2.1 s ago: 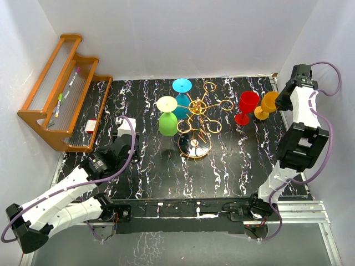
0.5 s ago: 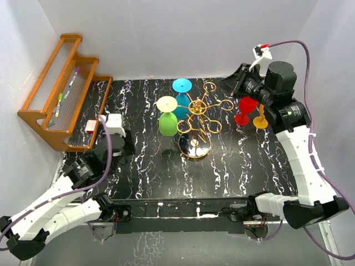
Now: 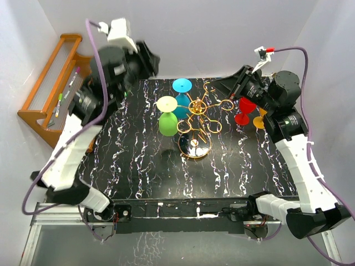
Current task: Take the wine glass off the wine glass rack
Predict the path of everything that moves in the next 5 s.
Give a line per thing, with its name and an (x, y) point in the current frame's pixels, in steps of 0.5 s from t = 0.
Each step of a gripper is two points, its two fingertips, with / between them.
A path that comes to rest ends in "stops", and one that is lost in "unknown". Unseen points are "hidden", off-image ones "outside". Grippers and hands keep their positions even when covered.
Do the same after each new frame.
green wine glass: (168, 117) (168, 117) (168, 117) (168, 117) (168, 117) (167, 116) (164, 111) (167, 108) (172, 112) (176, 112) (168, 108)
robot's left gripper: (146, 58)/(156, 57) (126, 98)/(128, 92) (136, 97)/(138, 93) (152, 105)/(155, 101) (158, 107)/(161, 103) (162, 104)/(164, 102) (163, 101)/(163, 101) (165, 96)/(165, 96) (171, 100)/(171, 100) (175, 100)/(175, 100) (173, 97)/(173, 97)
robot's right gripper: (211, 81)/(212, 81) (212, 84)/(215, 84) (209, 97)/(213, 97) (211, 100)/(215, 100) (213, 102)/(216, 101) (212, 103)/(216, 102) stops

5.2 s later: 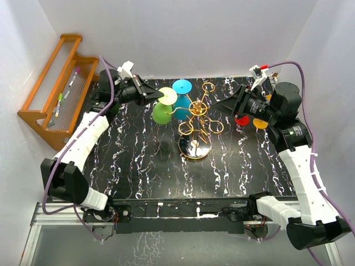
green wine glass: (164, 106) (149, 109) (141, 122) (139, 134) (142, 129) (151, 122) (161, 119) (164, 119) (161, 122) (157, 123) (154, 128)
robot's left gripper: (163, 94)/(163, 94) (151, 98)/(151, 98) (136, 122)/(136, 122) (139, 133)/(139, 133) (135, 135)/(137, 136) (122, 135)/(127, 132) (129, 146)/(132, 142) (138, 150)/(139, 144) (137, 148)/(138, 142) (139, 151)/(139, 146) (141, 150)/(141, 150)
robot's right gripper: (212, 105)/(215, 104) (201, 108)/(203, 108) (160, 140)/(161, 137) (150, 146)/(152, 141) (142, 146)/(142, 145) (149, 154)/(150, 153) (157, 148)/(158, 147) (156, 148)/(156, 147) (152, 149)/(153, 148) (146, 150)/(147, 149) (145, 152)/(147, 150)

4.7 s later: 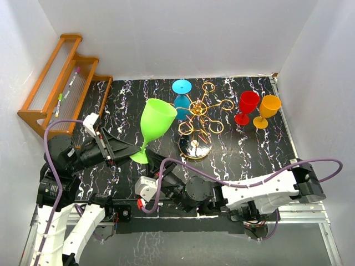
green wine glass: (155, 125) (152, 130) (150, 136) (147, 141) (149, 139) (151, 137) (160, 128) (209, 78) (250, 53) (257, 99) (252, 125)
robot's left gripper: (140, 151)/(140, 147) (140, 151)/(140, 150) (130, 147)/(130, 147) (128, 148)/(128, 148) (132, 144)/(132, 144) (132, 142)/(132, 142) (127, 143)/(131, 141) (118, 147)/(126, 142) (120, 147)/(129, 142) (124, 139)/(133, 134) (128, 137)/(137, 135)
robot's right gripper: (144, 152)/(145, 150) (150, 155)/(154, 149) (194, 145)/(195, 144) (191, 96)/(193, 95) (171, 120)/(176, 113) (165, 126)/(169, 120) (163, 126)/(164, 125) (199, 85)/(201, 85) (267, 54)/(268, 54) (273, 99)/(275, 100) (261, 126)/(263, 127)

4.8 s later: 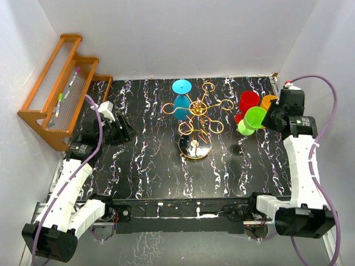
green wine glass: (252, 121) (253, 133) (263, 132) (265, 139) (266, 142) stops
robot's left gripper: (127, 135)/(136, 132) (129, 141)/(138, 139) (128, 140)/(138, 138) (128, 140)/(138, 139) (129, 138)/(138, 136) (141, 88)/(148, 84) (164, 87)/(168, 82) (171, 87)/(174, 82) (174, 88)/(177, 84) (177, 87)/(178, 86) (176, 85)/(177, 85)
robot's right gripper: (264, 121)/(266, 122) (259, 128)/(261, 129) (260, 125)/(261, 126) (263, 118)/(265, 119) (250, 104)/(261, 109) (242, 118)/(243, 118) (232, 123)/(237, 122) stops

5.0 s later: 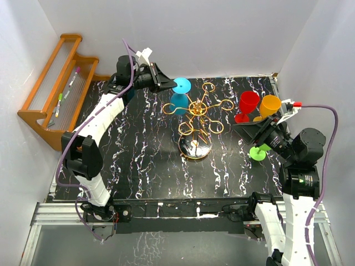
blue wine glass: (180, 97) (177, 91) (181, 93) (187, 98) (184, 90) (156, 87) (136, 84) (134, 105) (134, 125) (135, 131) (135, 130)
robot's left gripper: (176, 85)/(176, 85) (176, 78)/(176, 78) (178, 80)/(178, 80) (186, 85)/(186, 85) (187, 79)/(187, 79) (163, 71)/(163, 71) (130, 73)/(130, 73) (131, 104)/(131, 104) (126, 130)/(126, 130) (129, 131)/(129, 132) (131, 134)/(131, 134)
robot's right gripper: (233, 124)/(237, 123) (233, 123)/(237, 123) (234, 123)/(238, 122) (233, 123)/(237, 122) (233, 123)/(237, 122) (230, 126)/(233, 124) (224, 118)/(225, 115) (164, 142)/(161, 133) (151, 142)/(152, 133) (145, 154)/(145, 144) (137, 148)/(137, 144)

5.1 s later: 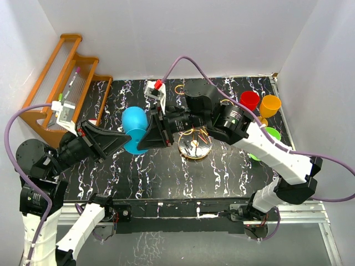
blue wine glass: (135, 129) (158, 121) (164, 120) (161, 119) (152, 123) (149, 129) (146, 135) (144, 140) (145, 140) (157, 126) (182, 96)
robot's left gripper: (131, 135)/(131, 135) (125, 136)/(128, 135) (136, 150)/(138, 144) (138, 151)/(140, 145) (140, 152)/(141, 146) (142, 151)/(142, 151) (135, 150)/(135, 150) (124, 151)/(124, 151) (125, 148)/(125, 148) (127, 146)/(127, 146) (121, 149)/(126, 145)
robot's right gripper: (136, 147)/(136, 146) (152, 148)/(153, 147) (159, 148)/(160, 146) (153, 146)/(154, 145) (145, 150)/(146, 149) (143, 152)/(144, 149) (159, 154)/(166, 141) (192, 101)/(194, 100) (165, 124)/(169, 114) (157, 136)/(161, 128) (160, 125)/(160, 124)

